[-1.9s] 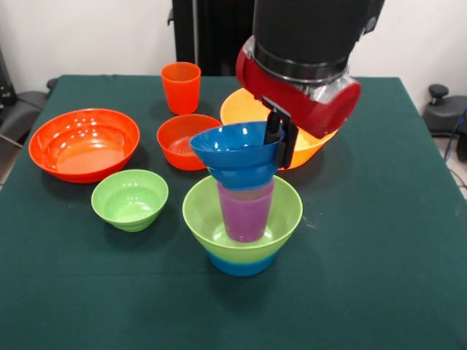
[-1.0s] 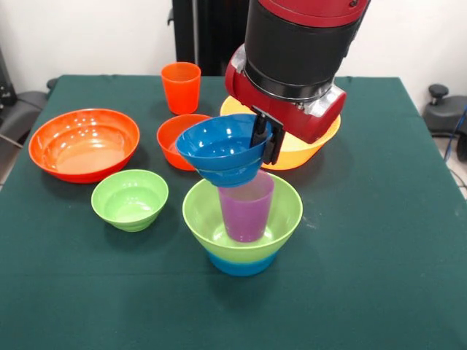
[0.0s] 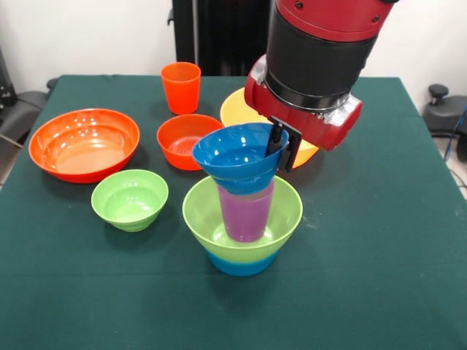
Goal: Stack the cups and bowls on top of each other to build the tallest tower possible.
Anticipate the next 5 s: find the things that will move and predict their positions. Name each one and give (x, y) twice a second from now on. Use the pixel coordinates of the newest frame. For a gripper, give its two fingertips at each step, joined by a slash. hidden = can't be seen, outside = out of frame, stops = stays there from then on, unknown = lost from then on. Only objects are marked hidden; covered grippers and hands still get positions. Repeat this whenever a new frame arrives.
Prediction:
small blue bowl: (240, 157) (245, 158) (248, 159) (247, 162) (241, 169) (239, 167) (237, 164) (236, 166) (242, 167) stops
gripper: (280, 168)/(280, 168) (284, 173)/(284, 173) (287, 169)/(287, 169) (285, 175)/(285, 175) (279, 181)/(279, 181) (275, 179)/(275, 179) (273, 177)/(273, 177) (272, 178)/(272, 178) (271, 186)/(271, 185) (285, 191)/(258, 174) (287, 189)/(260, 172)

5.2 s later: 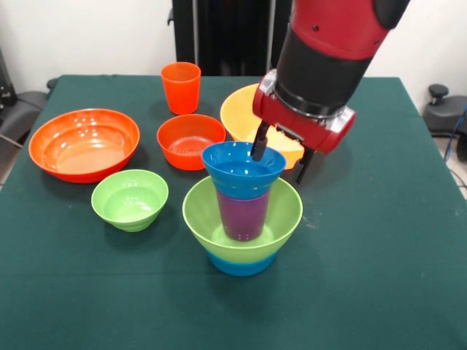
gripper: (293, 179)/(264, 162) (315, 146)/(284, 129) (332, 121)/(300, 105) (332, 125)/(301, 109) (330, 131)/(301, 116) (328, 131)/(300, 116) (324, 130)/(297, 116) (318, 129)/(291, 115) (304, 137)/(278, 123) (293, 139)/(267, 125) (285, 139)/(260, 124)

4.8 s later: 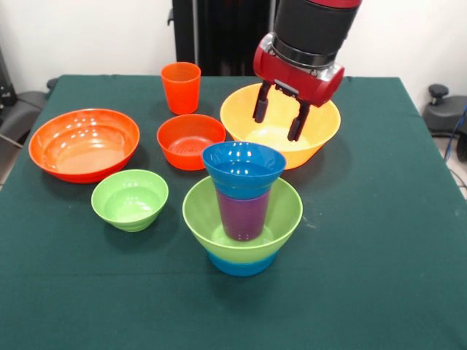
small blue bowl: (244, 168) (244, 168) (244, 168) (244, 168) (243, 168) (233, 162) (225, 157) (227, 157) (236, 157) (232, 157) (240, 163)
purple cup: (243, 205) (243, 205) (243, 205) (243, 205) (243, 204) (237, 202) (232, 199) (234, 200) (240, 201) (238, 201) (242, 203)
gripper: (291, 138)/(266, 124) (281, 139)/(256, 125) (262, 143)/(238, 129) (234, 150)/(210, 136) (232, 153)/(209, 139) (232, 151)/(210, 138) (227, 151)/(206, 138) (226, 151)/(204, 139) (227, 153)/(205, 141) (227, 163)/(204, 150) (239, 173)/(213, 160)

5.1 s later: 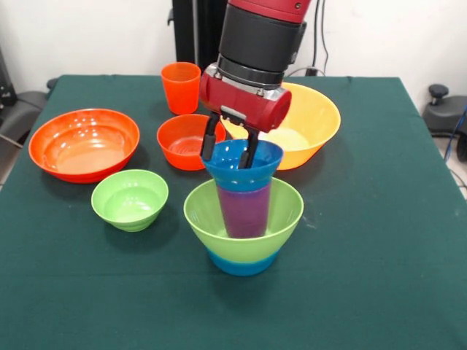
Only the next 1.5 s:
gripper: (241, 175)/(214, 162) (249, 184)/(222, 171) (252, 183)/(225, 170) (251, 173)/(225, 159)

